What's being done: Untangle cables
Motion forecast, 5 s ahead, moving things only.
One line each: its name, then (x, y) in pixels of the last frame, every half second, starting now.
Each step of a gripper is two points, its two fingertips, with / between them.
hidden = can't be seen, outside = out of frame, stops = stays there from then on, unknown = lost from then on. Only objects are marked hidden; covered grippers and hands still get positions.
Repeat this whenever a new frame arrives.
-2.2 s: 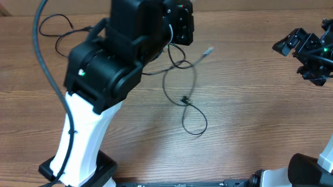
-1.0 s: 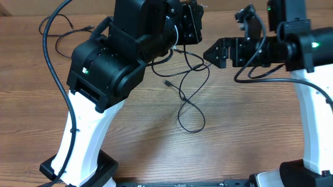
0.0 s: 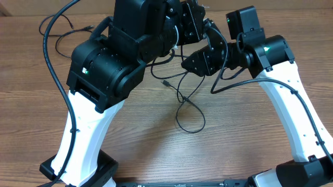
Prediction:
thick black cable with silver plug: (178, 67) (190, 63) (197, 58) (182, 50) (166, 41) (164, 39) (180, 49) (149, 34) (146, 41) (148, 47) (147, 50)
thin black cable: (190, 99) (194, 100) (196, 102) (187, 104) (179, 105) (175, 106) (178, 108) (172, 102) stops
robot's left gripper: (202, 12)/(202, 12) (193, 17)/(193, 17) (126, 37)/(126, 37) (76, 32)/(76, 32) outside outside outside outside outside outside outside
robot's right gripper: (188, 67)/(199, 59) (196, 67)/(196, 67) (239, 68)/(239, 68) (254, 68)/(254, 68) (239, 63)/(266, 76) (225, 66)/(250, 77) (214, 69)/(238, 77) (182, 92)/(203, 92) (153, 97)/(174, 91) (153, 103)/(166, 97) (161, 106)/(171, 95)

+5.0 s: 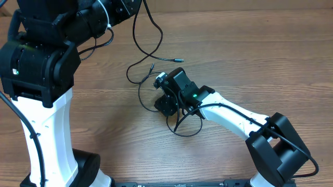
thick black cable with silver plug: (147, 50) (147, 50) (147, 50) (146, 50) (150, 57) (154, 59) (155, 64) (160, 70) (162, 75) (161, 86) (166, 94)
thin black cable: (170, 103) (170, 103) (170, 103) (170, 104) (185, 108) (191, 109) stops
robot's left gripper: outside outside outside outside outside outside outside (164, 10)/(165, 10) (168, 17)/(168, 16) (138, 22)/(139, 22) (109, 45)/(139, 31)
robot's right gripper: (161, 106)/(171, 95) (156, 116)/(167, 101) (160, 115)/(169, 101) (168, 111)/(171, 108) (187, 112)/(187, 112) (179, 109)/(201, 99) (165, 87)/(192, 75) (164, 77)/(192, 60) (172, 62)/(174, 60) (178, 68)/(178, 68) (175, 67)/(175, 67)

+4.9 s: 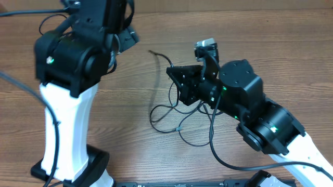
thick black cable with silver plug: (163, 96) (175, 88) (178, 82) (184, 77) (188, 76) (185, 77) (184, 80) (185, 74) (182, 51) (149, 28) (112, 52)
robot's left gripper: (102, 44)/(130, 28) (134, 49)/(164, 42) (131, 49)/(159, 35) (164, 53)/(185, 57) (169, 50)/(190, 62) (177, 52)/(189, 64) (183, 57)/(184, 58) (184, 48)/(184, 48) (181, 9)/(181, 9) outside outside
robot's right gripper: (175, 69)/(175, 69) (178, 53)/(178, 53) (190, 48)/(190, 48) (210, 38)/(210, 38) (222, 37)/(222, 37) (205, 36)/(205, 36) (198, 37)/(198, 37) (206, 42)/(207, 49) (218, 49)/(236, 72) (230, 73)/(254, 94) (230, 74)/(254, 95)

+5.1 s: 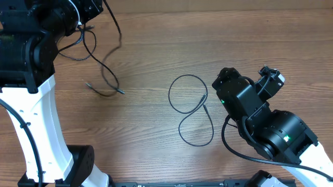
thick black cable with silver plug: (104, 60) (143, 47) (101, 77) (75, 82) (57, 84) (51, 81) (56, 78) stops
robot's left gripper: outside (113, 11)/(113, 11) (77, 36)/(77, 36) (33, 46)/(33, 46) (6, 50)/(7, 50) outside/(11, 34) (11, 48)/(30, 36) (53, 56)/(70, 49) (56, 52)/(68, 48) (58, 52)/(70, 48) (64, 51)/(69, 49)
robot's right gripper: (230, 74)/(254, 95) (230, 80)/(255, 100) (229, 80)/(254, 100) (229, 80)/(253, 100) (226, 79)/(251, 99) (218, 80)/(244, 98) stops

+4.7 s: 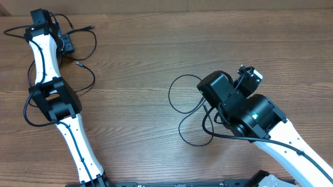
thick black cable with silver plug: (56, 79) (56, 79) (55, 81) (52, 88) (49, 94) (48, 97) (48, 97) (48, 97) (48, 97) (47, 98) (46, 99)
robot's left gripper: (61, 52)/(72, 49) (64, 52)/(67, 51) (58, 53)/(58, 53) (37, 67)/(37, 66) (10, 86)/(28, 69) (21, 78)/(41, 62) (71, 58)/(88, 47) (84, 71)/(101, 63) (88, 74)/(101, 67) (83, 75)/(90, 72) (69, 82)/(70, 81)
robot's right gripper: (217, 82)/(242, 100) (217, 82)/(242, 100) (217, 84)/(242, 101) (217, 84)/(243, 101) (217, 84)/(243, 101) (217, 88)/(244, 105) (239, 94)/(266, 113) (249, 98)/(275, 119) (247, 93)/(272, 114) stops

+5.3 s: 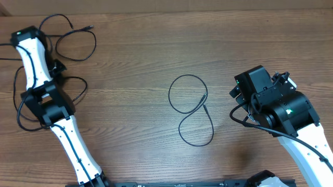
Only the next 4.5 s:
robot's left gripper: (60, 86)/(60, 86) (58, 52)/(63, 48) (60, 87)/(88, 74) (122, 90)/(144, 86) (157, 93)/(182, 95) (143, 105)/(168, 101) (116, 108)/(138, 95) stops
robot's right gripper: (247, 92)/(272, 114) (250, 99)/(276, 120) (244, 101)/(269, 122) (237, 98)/(263, 117) (237, 92)/(265, 107) (218, 100)/(237, 107) (194, 109)/(216, 113) (192, 114)/(201, 117) (190, 113)/(198, 116) (191, 113)/(198, 116)

